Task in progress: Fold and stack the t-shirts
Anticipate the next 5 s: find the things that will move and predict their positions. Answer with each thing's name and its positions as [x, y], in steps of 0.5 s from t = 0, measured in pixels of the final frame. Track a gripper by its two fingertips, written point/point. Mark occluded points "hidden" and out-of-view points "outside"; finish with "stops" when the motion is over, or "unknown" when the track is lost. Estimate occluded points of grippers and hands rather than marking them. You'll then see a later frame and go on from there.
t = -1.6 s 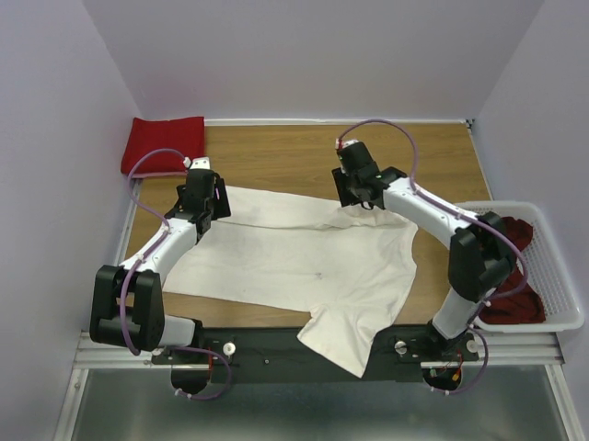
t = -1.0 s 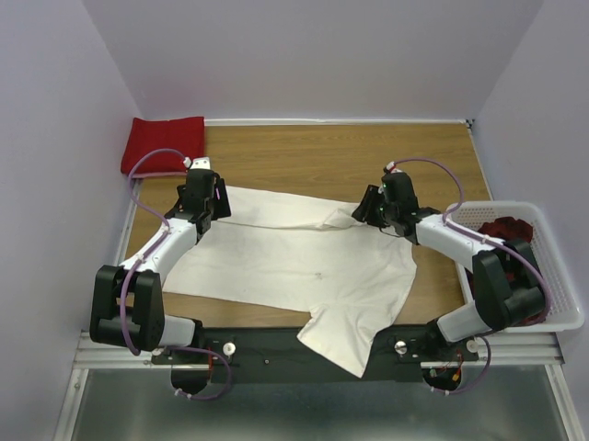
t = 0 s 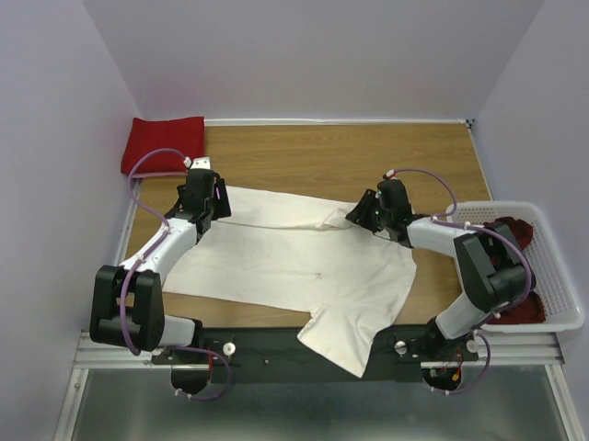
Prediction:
robot's right gripper: [348, 216]/[355, 220] [345, 216]/[351, 218] [351, 219]/[351, 219] [354, 234]/[354, 234] [339, 255]/[339, 255] [330, 242]/[345, 245] [377, 235]/[397, 245] [367, 236]/[383, 244] [359, 235]/[368, 239] [357, 230]/[365, 233] [361, 257]/[369, 262]

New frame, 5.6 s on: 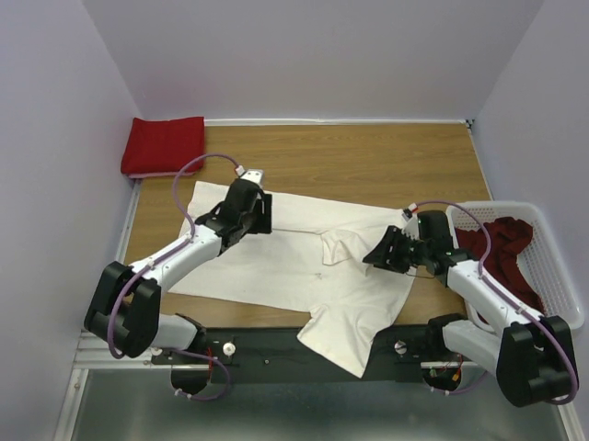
robot's left gripper: [249, 219]/[269, 221] [317, 241]/[322, 243] [323, 256]/[328, 258] [320, 259]/[327, 262] [324, 261]/[327, 262] [326, 262]/[326, 262] [325, 258]/[325, 258] [320, 252]/[320, 252] [314, 254]/[314, 254] [312, 255]/[312, 255] [305, 254]/[322, 263]
robot's right gripper: [364, 259]/[374, 264] [365, 265]/[375, 269] [358, 269]/[370, 272] [357, 272]/[369, 274] [354, 274]/[367, 275] [356, 274]/[364, 275] [359, 269]/[359, 269] [359, 274]/[359, 274] [364, 282]/[364, 282] [366, 284]/[366, 284] [364, 280]/[371, 281]

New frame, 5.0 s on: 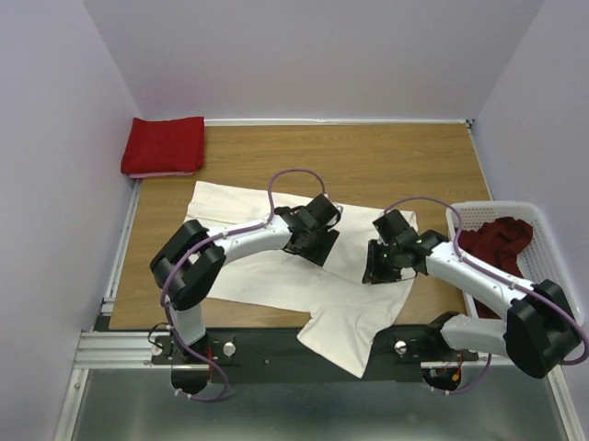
white t-shirt: [302, 262] [302, 262] [308, 250] [319, 231] [329, 219] [331, 219] [331, 219] [330, 218] [322, 217] stops
robot's left gripper: [305, 254]/[322, 263] [251, 200]/[267, 201] [228, 203]/[243, 201] [230, 180]/[244, 178] [225, 177]/[239, 174] [211, 174]/[231, 170] [216, 219]/[232, 215] [230, 216]/[241, 214] [210, 213]/[220, 209] [194, 211]/[209, 206] [191, 247]/[207, 241]
robot's right gripper: [364, 280]/[371, 281] [390, 226]/[398, 229] [402, 210]/[408, 213] [399, 171]/[406, 175] [418, 167]/[426, 170] [404, 154]/[417, 160] [347, 201]/[360, 201] [334, 205]/[346, 204] [354, 205]/[368, 204] [366, 211]/[383, 211] [371, 218]/[388, 218]

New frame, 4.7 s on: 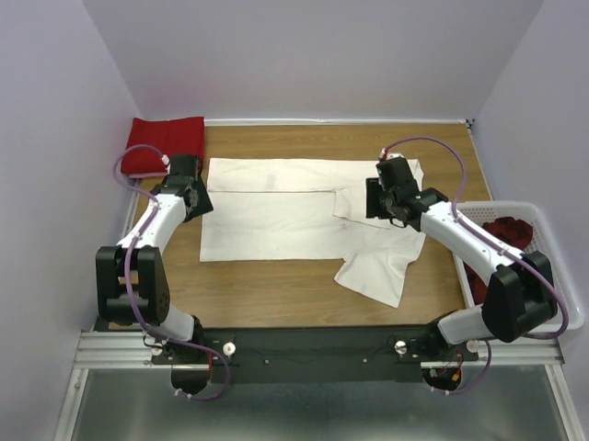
robot's left gripper: [188, 217]/[205, 211] [190, 253]/[206, 246] [192, 261]/[206, 254] [199, 257]/[207, 253] [202, 255]/[202, 255] [189, 243]/[189, 243] [196, 235]/[196, 235] stops
robot's right gripper: [369, 210]/[386, 209] [374, 224]/[391, 224] [377, 227]/[394, 226] [377, 227]/[394, 227] [377, 228]/[394, 227] [383, 235]/[402, 237] [402, 255]/[415, 261] [402, 260]/[413, 267] [401, 250]/[411, 257] [401, 257]/[410, 263] [408, 260]/[408, 260]

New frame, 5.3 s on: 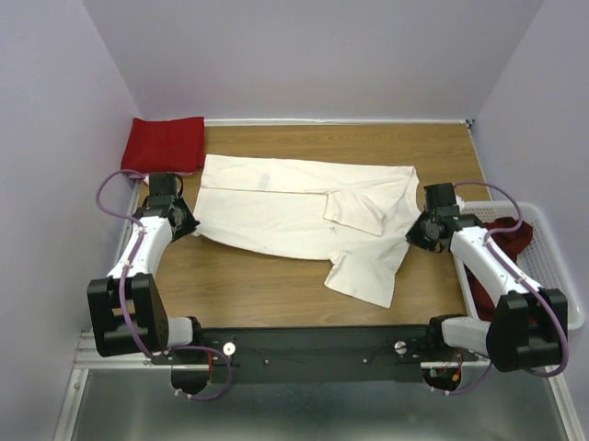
white t-shirt: [313, 216] [315, 205] [317, 196] [317, 195] [317, 195] [317, 195] [317, 195] [317, 195] [317, 195] [314, 192] [311, 189]
robot's left gripper: [192, 229]/[192, 229] [194, 209]/[194, 209] [198, 199]/[198, 199] [201, 198]/[201, 198] [202, 199]/[202, 199] [202, 202]/[202, 202] [188, 200]/[205, 191] [171, 192]/[195, 182] [180, 203]/[203, 194] [183, 202]/[205, 195] [185, 204]/[207, 197]
robot's right gripper: [411, 240]/[411, 240] [411, 216]/[411, 216] [414, 206]/[414, 206] [413, 199]/[413, 199] [411, 201]/[411, 201] [410, 198]/[410, 198] [404, 188]/[420, 194] [367, 226]/[385, 229] [366, 238]/[375, 239] [372, 216]/[372, 216] [376, 175]/[376, 175]

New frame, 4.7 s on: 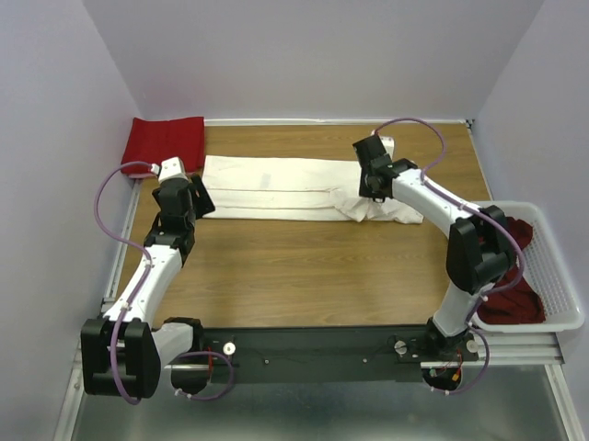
robot's left gripper: [183, 203]/[206, 195] [187, 205]/[209, 198] [202, 210]/[222, 206] [220, 209]/[239, 201] [223, 207]/[238, 193] [226, 210]/[239, 194] [226, 203]/[236, 186] [224, 206]/[233, 187] [224, 196]/[233, 178] [221, 169]/[232, 152] [208, 184]/[225, 172]
robot's right gripper: [371, 194]/[371, 194] [374, 170]/[374, 170] [350, 164]/[361, 164] [304, 196]/[318, 193] [325, 200]/[348, 196] [339, 206]/[366, 201] [346, 205]/[374, 199] [349, 203]/[377, 198] [352, 205]/[380, 200] [352, 206]/[380, 200] [381, 196]/[404, 203]

